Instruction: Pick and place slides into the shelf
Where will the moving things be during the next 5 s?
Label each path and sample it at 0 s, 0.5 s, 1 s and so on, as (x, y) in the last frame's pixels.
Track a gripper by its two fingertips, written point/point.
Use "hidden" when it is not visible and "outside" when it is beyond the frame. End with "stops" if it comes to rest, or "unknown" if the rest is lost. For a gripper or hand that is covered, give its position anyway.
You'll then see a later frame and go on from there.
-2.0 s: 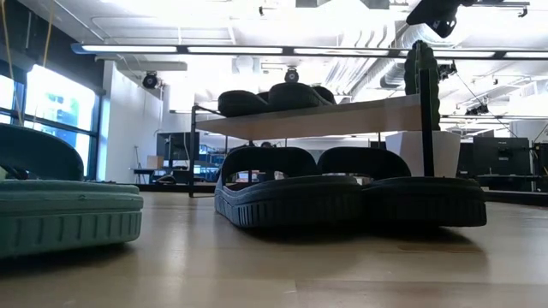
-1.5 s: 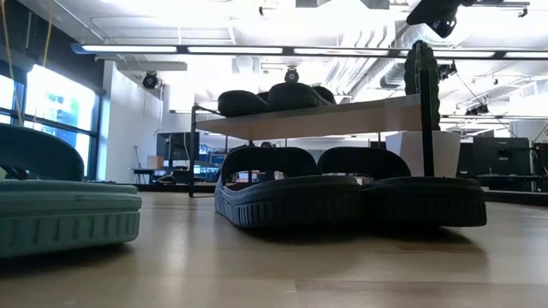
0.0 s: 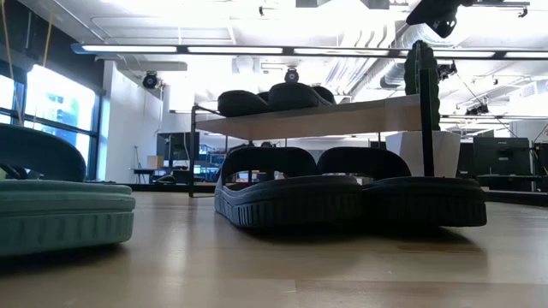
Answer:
green slide sandal: hidden hidden hidden hidden (163, 15) (87, 103) (130, 137) (156, 148) (169, 155) (169, 165) (168, 175)
robot's left gripper: outside outside outside outside outside (115, 90)/(115, 90) (161, 123)/(161, 123) (192, 136)/(192, 136) (196, 130)/(196, 130) (190, 153)/(190, 153) (193, 152)/(192, 154)

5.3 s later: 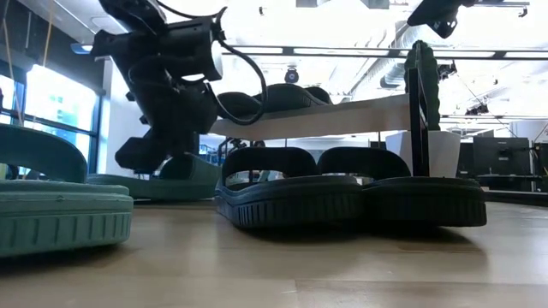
green slide sandal: (58, 198) (58, 198) (58, 198) (58, 198) (58, 198) (58, 198) (58, 198) (56, 198) (49, 198) (43, 196) (37, 193)
robot's left gripper: (190, 147)/(186, 154) (175, 151)/(162, 162) (161, 121)/(152, 130) outside outside outside outside (3, 104)/outside outside outside (4, 116)/outside
robot's right gripper: (408, 23)/(408, 23) (408, 23)/(408, 23) (408, 23)/(408, 23) (408, 22)/(408, 22) (408, 23)/(408, 23) (408, 22)/(408, 22) (408, 22)/(408, 22) (408, 22)/(408, 22) (408, 22)/(408, 22) (402, 15)/(402, 15) (395, 6)/(395, 6)

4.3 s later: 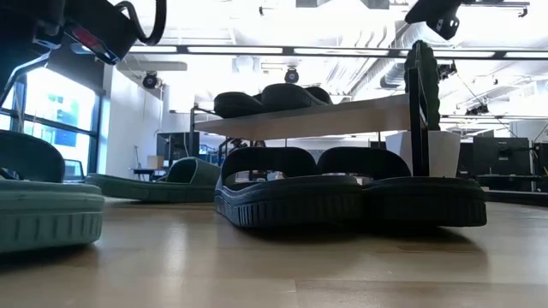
green slide sandal: (45, 198) (40, 195) (34, 191) (28, 188) stops
black slide sandal: (401, 191) (401, 191) (401, 191) (401, 191) (401, 191) (401, 191) (401, 191) (401, 190) (389, 189) (373, 188) (375, 188)
robot's left gripper: outside outside (10, 118)/(5, 121) (15, 118)/(10, 122) (17, 118)/(9, 121) (28, 119)/(13, 122) (51, 120)/(38, 123) stops
robot's right gripper: (406, 20)/(406, 20) (396, 8)/(396, 8) outside outside outside (345, 63)/(341, 63) (353, 142)/(349, 135) (356, 148)/(352, 141) (353, 149)/(350, 142) (341, 151)/(342, 149) (369, 156)/(369, 156)

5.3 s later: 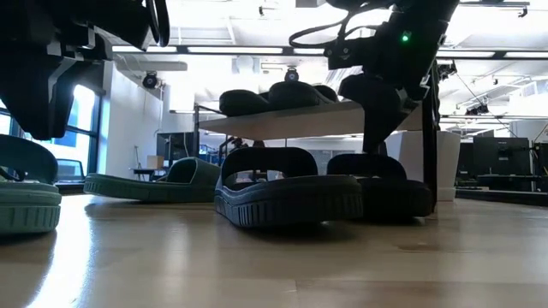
black slide sandal: (286, 191) (286, 191) (286, 191) (286, 191) (286, 191) (286, 191) (282, 190) (277, 187) (264, 179) (265, 172) (273, 173)
robot's left gripper: (53, 120)/(41, 123) (54, 120)/(41, 123) (78, 120)/(66, 123) outside (272, 79)/(273, 79) (264, 124)/(265, 128) (268, 135)/(271, 142) (271, 143)/(273, 149) (275, 142)/(274, 143) (308, 120)/(308, 120) (306, 139)/(306, 139)
robot's right gripper: (371, 155)/(371, 155) (357, 142)/(357, 142) (342, 103)/(345, 102) (371, 43)/(373, 42) outside (470, 32)/(469, 33) (470, 32)/(468, 33) (470, 33)/(469, 33) (471, 33)/(469, 33) (477, 37)/(475, 38) (480, 39)/(478, 39)

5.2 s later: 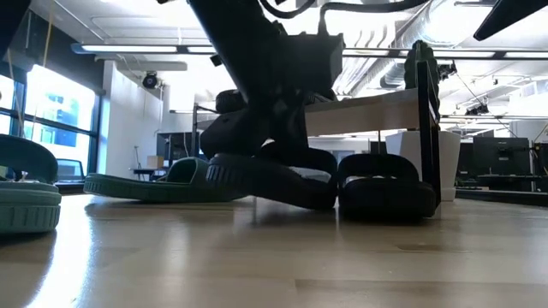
black slide sandal: (275, 175) (283, 187) (283, 187) (283, 187) (283, 187) (283, 187) (283, 187) (289, 188) (295, 188) stops
robot's left gripper: (305, 141)/(304, 142) (301, 143)/(293, 156) (284, 99)/(275, 116) outside outside (266, 62)/(266, 61) (224, 169)/(224, 169) (246, 195)/(246, 195) (267, 193)/(267, 193) (275, 193)/(276, 193) (272, 114)/(272, 114)
robot's right gripper: (480, 38)/(478, 39) (480, 38)/(478, 39) (480, 38)/(478, 39) (486, 36)/(482, 37) (539, 8)/(531, 13) outside outside outside outside outside outside

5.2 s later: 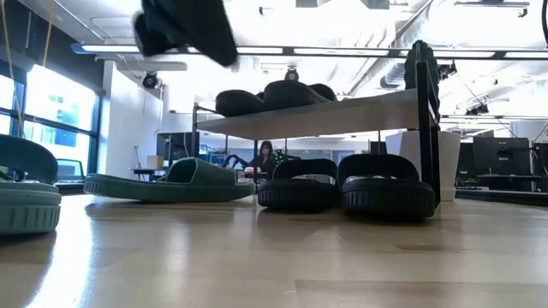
black slide sandal: (385, 188) (385, 188) (385, 188) (385, 188) (380, 188) (370, 188) (369, 188) stops
robot's left gripper: (238, 46)/(238, 46) (191, 64)/(191, 64) (214, 84)/(214, 84) (205, 114)/(205, 114) (207, 113)/(207, 113) (208, 113)/(208, 113) (208, 113)/(208, 113) (208, 135)/(208, 135) (249, 135)/(249, 135) (231, 138)/(231, 138) (238, 161)/(238, 161)
robot's right gripper: outside outside outside (502, 180)/(502, 180) (425, 205)/(425, 205) (378, 199)/(378, 199) (363, 199)/(363, 199) (376, 148)/(376, 148) (444, 36)/(444, 36) (485, 41)/(485, 41) (541, 41)/(541, 41)

